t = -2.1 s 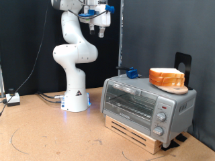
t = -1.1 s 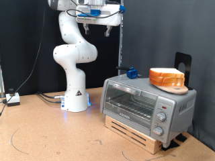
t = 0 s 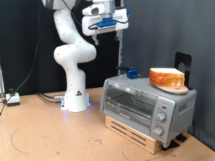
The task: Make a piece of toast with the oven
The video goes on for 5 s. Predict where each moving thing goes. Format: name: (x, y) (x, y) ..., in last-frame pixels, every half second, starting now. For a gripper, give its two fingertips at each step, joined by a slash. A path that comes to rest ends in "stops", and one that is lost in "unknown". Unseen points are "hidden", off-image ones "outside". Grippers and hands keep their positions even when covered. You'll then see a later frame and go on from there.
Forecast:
glass oven door with handle: (129, 105) (129, 105) (129, 105) (129, 105) (129, 105) (129, 105) (129, 105) (129, 105) (126, 107) (125, 107) (124, 108)
gripper: (99, 44)/(116, 41) (103, 51)/(119, 47) (106, 61)/(122, 56) (106, 63)/(120, 54) (109, 64)/(121, 55) (109, 77)/(121, 68) (108, 83)/(119, 74) (107, 92)/(119, 83) (104, 97)/(116, 89) (98, 105)/(112, 97) (96, 106)/(111, 98)

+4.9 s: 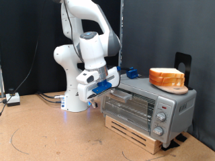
glass oven door with handle: (124, 108) (124, 109) (123, 109) (122, 111) (121, 112) (121, 112) (119, 115) (117, 120) (114, 126) (113, 131) (112, 136)
gripper: (97, 106)/(111, 98) (95, 106)/(110, 98) (93, 108)/(107, 100) (92, 108)/(107, 100) (91, 110)/(106, 102) (93, 112)/(109, 105) (92, 118)/(109, 111) (85, 126)/(102, 120) (79, 135)/(97, 129) (76, 143)/(93, 137) (65, 144)/(84, 140)

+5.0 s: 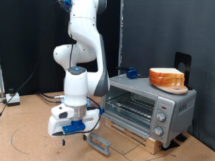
gripper: (65, 144)/(84, 140) (64, 139)/(83, 134) (80, 125)/(96, 114) (82, 109)/(97, 97) (98, 99)/(107, 85) (105, 85)/(106, 72) (115, 69)/(110, 61) (120, 52)/(112, 46) (119, 48)/(109, 44) (121, 37)/(111, 35) (127, 46)/(118, 45)

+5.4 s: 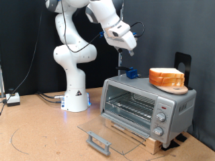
spatula with blue grip block: (132, 73) (132, 73) (132, 73) (132, 73) (132, 73) (132, 73) (133, 73) (133, 72) (134, 67) (134, 59) (129, 56)
gripper: (131, 55)/(121, 52) (128, 59)/(119, 54) (128, 64)/(120, 60) (130, 67)/(122, 63) (132, 72)/(124, 68) (135, 76)/(126, 71) (137, 76)/(129, 71) (136, 74)/(131, 72) (137, 69)/(132, 68) (136, 61)/(131, 60) (130, 58)/(128, 58)

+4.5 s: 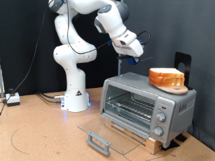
spatula with blue grip block: (134, 59) (129, 56) (118, 56) (107, 55) (98, 55) (103, 62) (109, 65) (116, 67) (120, 68) (122, 68) (125, 68)
gripper: (136, 61)/(131, 60) (130, 58)/(128, 58) (116, 58)/(115, 57) (103, 56)/(103, 56) (97, 57)/(97, 56) (101, 65)/(101, 63) (106, 67)/(106, 64) (114, 69)/(113, 67) (121, 70)/(120, 68) (126, 68)/(125, 66) (124, 70)/(123, 67)

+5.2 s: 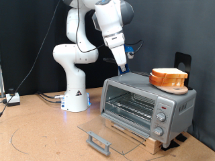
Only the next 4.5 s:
spatula with blue grip block: (126, 68) (127, 68) (129, 69) (135, 70) (141, 70) (147, 71) (151, 70) (149, 67) (142, 66) (126, 68)
bread slice: (170, 73) (170, 73) (171, 73) (171, 73) (171, 73) (171, 73) (172, 70) (171, 66) (165, 64) (149, 66)
gripper: (124, 70)/(123, 67) (125, 70)/(124, 68) (127, 71)/(126, 68) (134, 69)/(132, 66) (137, 69)/(135, 67) (145, 73)/(144, 71) (149, 72)/(148, 70) (147, 70)/(146, 67) (142, 68)/(141, 65) (124, 71)/(124, 68)

